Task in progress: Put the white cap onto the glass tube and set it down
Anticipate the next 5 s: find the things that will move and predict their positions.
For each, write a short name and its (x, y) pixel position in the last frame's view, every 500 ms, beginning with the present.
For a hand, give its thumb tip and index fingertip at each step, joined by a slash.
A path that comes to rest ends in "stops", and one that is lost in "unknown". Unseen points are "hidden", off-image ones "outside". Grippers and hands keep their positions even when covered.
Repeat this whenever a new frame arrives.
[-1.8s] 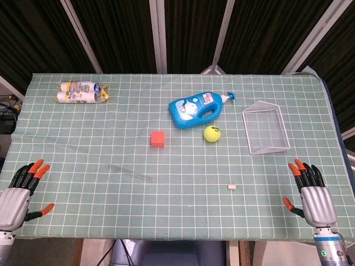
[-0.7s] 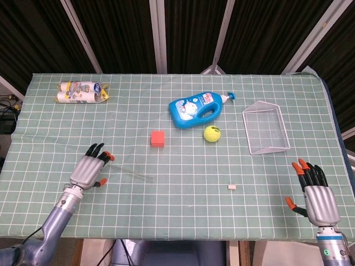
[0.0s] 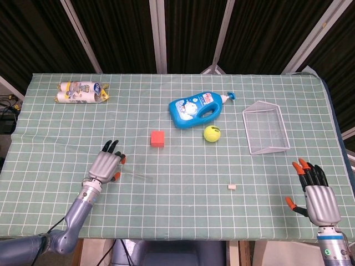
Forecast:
clear glass tube: (130, 172) (130, 172) (130, 172) (132, 172) (136, 168) (134, 160) (129, 153) (124, 152) stops
left robot hand: (119, 173)/(123, 163) (121, 174)/(125, 165) (123, 174)/(127, 167) (127, 172)/(130, 166) (131, 167)/(133, 162) (130, 161)/(131, 156) (121, 154)/(123, 148) (117, 153)/(118, 147) stops
right robot hand: (287, 197)/(293, 162) (286, 198)/(293, 163) (286, 198)/(292, 163) (286, 198)/(292, 163) (285, 198)/(291, 163) (276, 197)/(279, 166) (245, 195)/(242, 175) (231, 191)/(229, 177) (231, 190)/(230, 179) (232, 190)/(231, 182) (233, 189)/(233, 183)

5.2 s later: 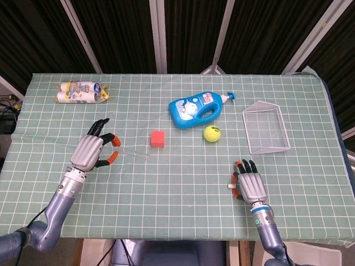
clear glass tube: (125, 151) (127, 152) (136, 151) (151, 151) (161, 148) (163, 145) (163, 146) (164, 146) (165, 147) stops
small white cap: (232, 186) (231, 184) (229, 168) (224, 150) (208, 142) (192, 141) (192, 139) (192, 139) (191, 141) stops
left robot hand: (117, 152)/(119, 146) (118, 153)/(120, 147) (129, 154)/(130, 148) (146, 155)/(146, 149) (155, 153)/(155, 147) (156, 150)/(155, 144) (154, 151)/(154, 146) (156, 152)/(155, 147) (157, 153)/(156, 148) (159, 154)/(158, 149) (160, 155)/(160, 149)
right robot hand: (233, 189)/(233, 183) (233, 187)/(233, 181) (232, 171)/(231, 165) (227, 153)/(226, 146) (212, 145)/(209, 137) (197, 145)/(192, 136) (196, 142)/(192, 133) (196, 142)/(192, 134) (195, 144)/(191, 135) stops

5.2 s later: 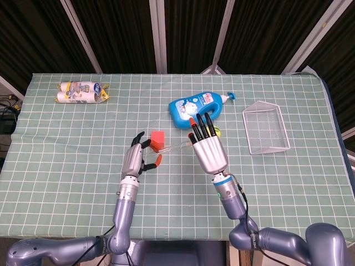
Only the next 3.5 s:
clear glass tube: (167, 149) (168, 149) (168, 148) (166, 154) (161, 162) (152, 168) (149, 172) (149, 173)
small white cap: (190, 144) (190, 145) (192, 146) (191, 153) (186, 163) (177, 170) (175, 174) (175, 175)
left robot hand: (161, 155)/(160, 149) (161, 155)/(161, 149) (162, 155)/(163, 149) (160, 159)/(160, 153) (155, 165)/(155, 159) (147, 170)/(148, 164) (140, 175)/(141, 163) (113, 178)/(113, 148)
right robot hand: (194, 146)/(189, 137) (193, 148)/(187, 138) (196, 148)/(188, 129) (207, 149)/(198, 121) (219, 148)/(212, 118) (223, 144)/(217, 116) (228, 147)/(223, 119) (252, 169)/(254, 135)

